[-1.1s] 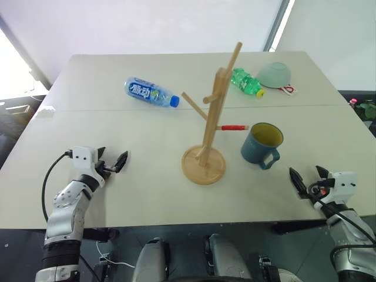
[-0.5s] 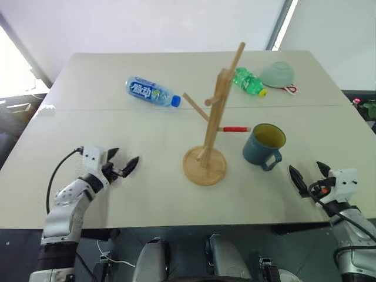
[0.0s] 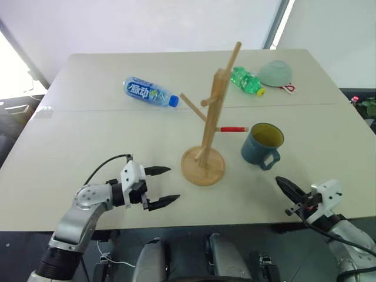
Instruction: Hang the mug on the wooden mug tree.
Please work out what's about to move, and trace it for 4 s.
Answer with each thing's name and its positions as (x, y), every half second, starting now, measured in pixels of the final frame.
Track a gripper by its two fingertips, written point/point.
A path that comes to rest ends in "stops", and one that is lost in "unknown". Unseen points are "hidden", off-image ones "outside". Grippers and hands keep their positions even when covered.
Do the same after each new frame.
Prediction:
blue mug with yellow interior: (263, 145) (266, 145) (269, 145) (269, 150) (270, 154) (259, 160) (245, 156) (231, 151) (223, 153)
left gripper: (171, 169)/(180, 195) (182, 171)/(190, 200) (186, 171)/(194, 201) (188, 168)/(196, 198) (190, 166)/(198, 196) (187, 159)/(196, 190) (179, 148)/(188, 177) (171, 136)/(180, 164) (169, 132)/(178, 160)
right gripper: (276, 178)/(277, 176) (276, 172)/(279, 170) (287, 168)/(290, 166) (284, 164)/(287, 162) (280, 160)/(284, 158) (273, 153)/(277, 150) (257, 143)/(260, 139) (242, 133)/(243, 127) (234, 132)/(233, 119)

